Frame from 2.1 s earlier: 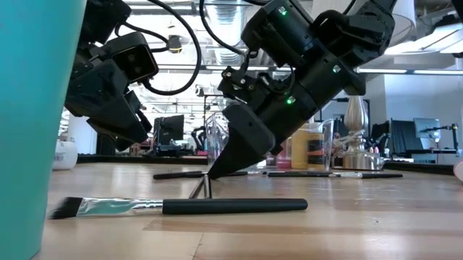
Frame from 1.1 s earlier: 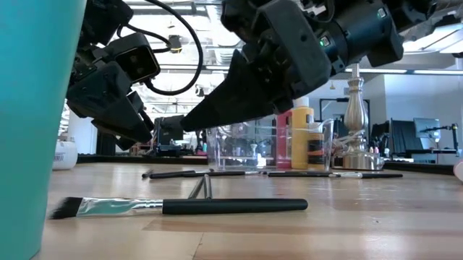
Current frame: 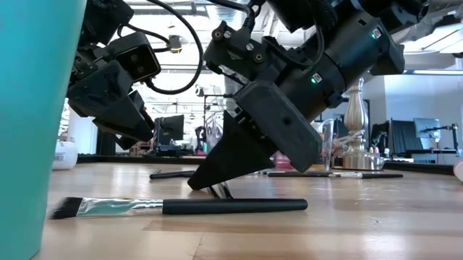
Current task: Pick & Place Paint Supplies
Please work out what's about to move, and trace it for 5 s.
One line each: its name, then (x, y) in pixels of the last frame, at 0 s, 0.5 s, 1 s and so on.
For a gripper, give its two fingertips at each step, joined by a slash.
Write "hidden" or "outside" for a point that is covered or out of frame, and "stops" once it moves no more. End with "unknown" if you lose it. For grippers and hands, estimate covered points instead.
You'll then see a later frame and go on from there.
thin black paintbrush with orange tip: (224, 188) (241, 188) (284, 189) (329, 185) (373, 181) (391, 179) stops
thin black paintbrush with gold ferrule: (211, 189) (234, 190) (279, 191) (330, 187) (382, 184) (402, 182) stops
robot's left gripper: (145, 121)/(145, 121) (146, 119)/(146, 119) (147, 117)/(147, 117) (148, 117)/(148, 116) (149, 114)/(149, 114) (150, 112)/(150, 112) (150, 111)/(150, 111) (155, 104)/(155, 103) (167, 84)/(166, 84) stops
robot's right gripper: (202, 194)/(202, 194) (232, 203)/(232, 203) (271, 209)/(271, 209) (324, 198)/(324, 198) (399, 185)/(399, 185) (371, 133)/(371, 133) (364, 86)/(364, 86) (339, 123)/(339, 123) (339, 158)/(339, 158) (343, 168)/(343, 168) (345, 169)/(344, 168)

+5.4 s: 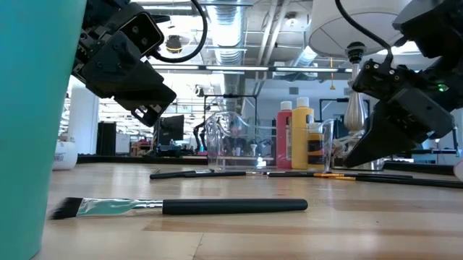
thin black paintbrush with orange tip: (391, 179) (391, 179) (391, 179) (391, 179) (391, 179) (391, 179) (391, 179) (390, 178) (381, 171) (348, 144) (318, 100)
robot's left gripper: (168, 81)/(168, 81) (169, 79)/(169, 79) (170, 77)/(170, 77) (171, 76)/(170, 76) (171, 76)/(170, 76) (171, 74)/(171, 74) stops
robot's right gripper: (345, 164)/(344, 164) (351, 162)/(350, 162) (337, 160)/(337, 160) (334, 161)/(334, 160) (339, 181)/(340, 179) (333, 181)/(334, 180) (322, 175)/(323, 174) (322, 175)/(322, 175) (315, 170)/(315, 170) (282, 135)/(282, 135) (253, 86)/(253, 86)

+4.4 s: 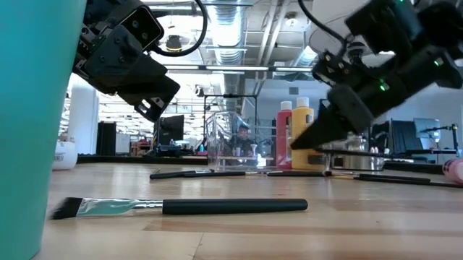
thin black paintbrush with orange tip: (354, 153) (324, 109) (305, 84) hidden hidden hidden hidden hidden hidden hidden hidden
robot's left gripper: (172, 72)/(172, 72) (172, 72)/(172, 72) (172, 72)/(172, 72) (173, 74)/(173, 73) (183, 104)/(183, 104) (124, 103)/(124, 103) outside outside outside outside outside
robot's right gripper: (291, 145)/(291, 145) (258, 94)/(258, 94) (238, 56)/(238, 56) outside outside outside outside outside outside outside outside

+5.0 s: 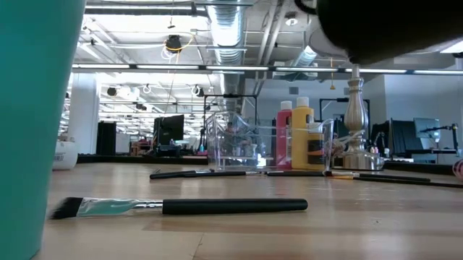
robot's left gripper: outside outside outside outside outside outside outside outside (159, 18)/(159, 18) (162, 16)/(162, 16) (167, 33)/(167, 33)

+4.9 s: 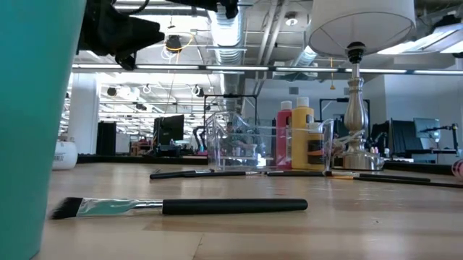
robot's left gripper: (165, 29)/(165, 29) (171, 31)/(171, 31) (173, 40)/(173, 40) (160, 20)/(160, 20) (155, 52)/(155, 52) (161, 59)/(161, 59) (162, 57)/(162, 57) (163, 56)/(163, 56) (163, 57)/(163, 57) (161, 53)/(161, 53) (161, 53)/(161, 53)
robot's right gripper: outside outside (177, 12)/(181, 17) outside/(237, 1) (261, 13)/(262, 18) (266, 57)/(267, 60) (287, 91)/(287, 94) (295, 91)/(295, 96) (322, 104)/(324, 107) (339, 154)/(339, 154) (333, 164)/(335, 163)

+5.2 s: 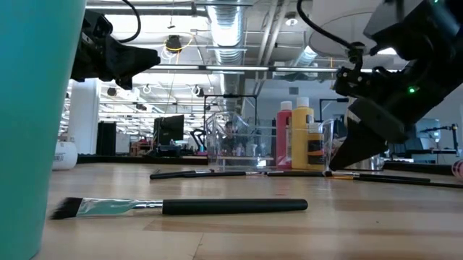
thin black paintbrush with gold ferrule: (402, 182) (402, 182) (402, 182) (397, 174) (392, 164) (386, 155) (353, 109) (320, 64) hidden hidden hidden
robot's left gripper: (161, 53)/(161, 53) (160, 52)/(160, 52) (160, 52)/(160, 52) (160, 52)/(160, 52) (160, 51)/(160, 51) (160, 51)/(160, 51) (160, 51)/(160, 51) (159, 52)/(159, 52) (145, 39)/(144, 39) (119, 18)/(119, 18) outside
robot's right gripper: (331, 167)/(333, 166) (331, 169)/(334, 168) (336, 183)/(339, 181) (344, 186)/(344, 186) (342, 175)/(342, 175) (311, 142)/(311, 142) (278, 91)/(278, 91) (259, 33)/(259, 33) outside outside outside

